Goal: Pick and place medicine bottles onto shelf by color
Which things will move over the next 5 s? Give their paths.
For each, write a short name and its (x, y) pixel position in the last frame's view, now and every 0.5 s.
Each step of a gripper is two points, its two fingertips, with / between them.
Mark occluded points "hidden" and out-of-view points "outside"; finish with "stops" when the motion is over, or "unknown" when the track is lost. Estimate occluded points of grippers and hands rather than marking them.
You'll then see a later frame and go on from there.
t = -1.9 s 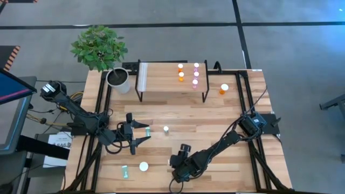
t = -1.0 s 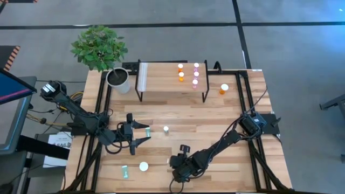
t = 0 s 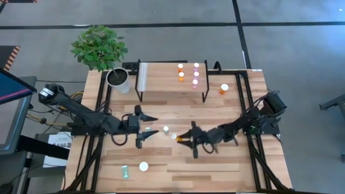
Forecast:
orange bottle with white cap: (177, 138) (179, 135) (179, 134) (179, 134) (179, 134) (180, 135) (180, 134) (180, 117) (182, 97) (181, 87) (180, 85)
robot's left gripper: (159, 120)/(160, 131) (173, 121)/(173, 132) (179, 125)/(178, 137) (178, 128)/(177, 136) (178, 131)/(177, 135) (178, 131)/(177, 135) (178, 130)/(177, 134) (179, 113)/(179, 118) (181, 88)/(182, 92) (180, 81)/(182, 85) (179, 82)/(181, 86)
robot's right gripper: (177, 142)/(177, 138) (179, 139)/(178, 135) (179, 139)/(178, 135) (179, 139)/(178, 135) (179, 139)/(178, 135) (179, 141)/(178, 133) (179, 143)/(178, 134) (180, 143)/(180, 136) (182, 141)/(183, 134) stops

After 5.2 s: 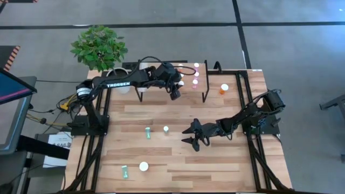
robot's left gripper: (180, 81)/(181, 85) (180, 81)/(182, 85) (179, 82)/(181, 86) (172, 76)/(175, 83) (161, 93)/(163, 101) (155, 110)/(157, 117) (155, 112)/(156, 120) stops
robot's right gripper: (181, 141)/(182, 133) (181, 141)/(182, 133) (181, 141)/(182, 134) (181, 141)/(182, 134) (180, 141)/(181, 134) (173, 141)/(174, 132) (167, 137)/(170, 129) (167, 134)/(169, 127) (168, 134)/(170, 127) (168, 134)/(170, 128) (165, 136)/(167, 129)

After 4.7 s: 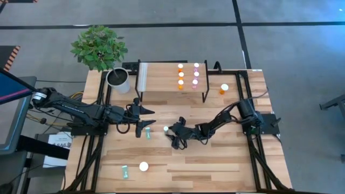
grey-teal bottle with white cap: (166, 130) (166, 130) (167, 131) (167, 130) (167, 131) (167, 131) (167, 130) (163, 109) (161, 80) (164, 70) (165, 69)
robot's left gripper: (155, 113)/(156, 120) (155, 113)/(156, 121) (158, 118)/(159, 127) (166, 122)/(167, 134) (170, 124)/(170, 135) (170, 128)/(170, 134) (169, 128)/(169, 132) (165, 106)/(166, 110) (163, 71)/(165, 74) (167, 67)/(169, 70) (167, 63)/(170, 66)

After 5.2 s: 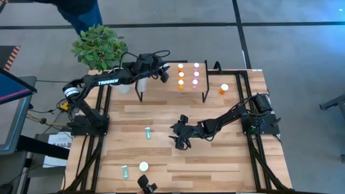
mint green bottle with white cap: (148, 132) (148, 132) (148, 132) (148, 132) (148, 132) (151, 133) (159, 135) (167, 138) (169, 138) (169, 139) (172, 139)
robot's left gripper: (166, 64)/(169, 67) (166, 63)/(169, 67) (161, 62)/(166, 67) (154, 89)/(158, 98) (141, 123)/(145, 129) (136, 124)/(140, 130) (146, 129)/(150, 135) (153, 131)/(156, 138) (154, 129)/(156, 136) (160, 137)/(162, 144) (168, 141)/(170, 148)
robot's right gripper: (169, 137)/(171, 128) (168, 137)/(171, 128) (168, 137)/(171, 129) (168, 137)/(170, 128) (167, 137)/(169, 128) (165, 137)/(168, 128) (165, 137)/(168, 128) (166, 137)/(169, 130) (174, 140)/(180, 133) (173, 144)/(180, 139) (172, 146)/(179, 140)

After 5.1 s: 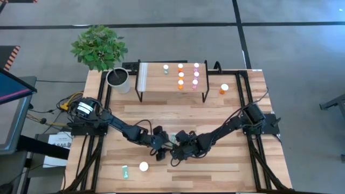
mint green bottle with white cap: (173, 139) (173, 140) (174, 137) (175, 134) (176, 132) stops
robot's left gripper: (169, 142)/(171, 149) (172, 145)/(172, 153) (164, 133)/(165, 141) (159, 127)/(161, 136) (160, 128)/(161, 137) (161, 130)/(160, 140) (170, 123)/(169, 132) (176, 121)/(175, 131) (178, 125)/(177, 133) stops
robot's right gripper: (172, 145)/(179, 140) (171, 143)/(178, 138) (171, 139)/(178, 134) (176, 136)/(181, 132) (180, 137)/(183, 134) (177, 134)/(179, 130) stops

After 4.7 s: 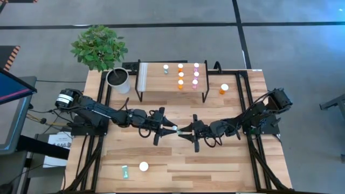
mint green bottle with white cap: (177, 130) (177, 130) (176, 121) (168, 99) (165, 86) (165, 80) (166, 79) stops
robot's left gripper: (177, 127)/(177, 131) (177, 127)/(177, 131) (176, 119)/(176, 122) (166, 98)/(168, 101) (164, 80)/(166, 83) (165, 78)/(167, 81) (164, 75)/(166, 78) (165, 75)/(167, 78) stops

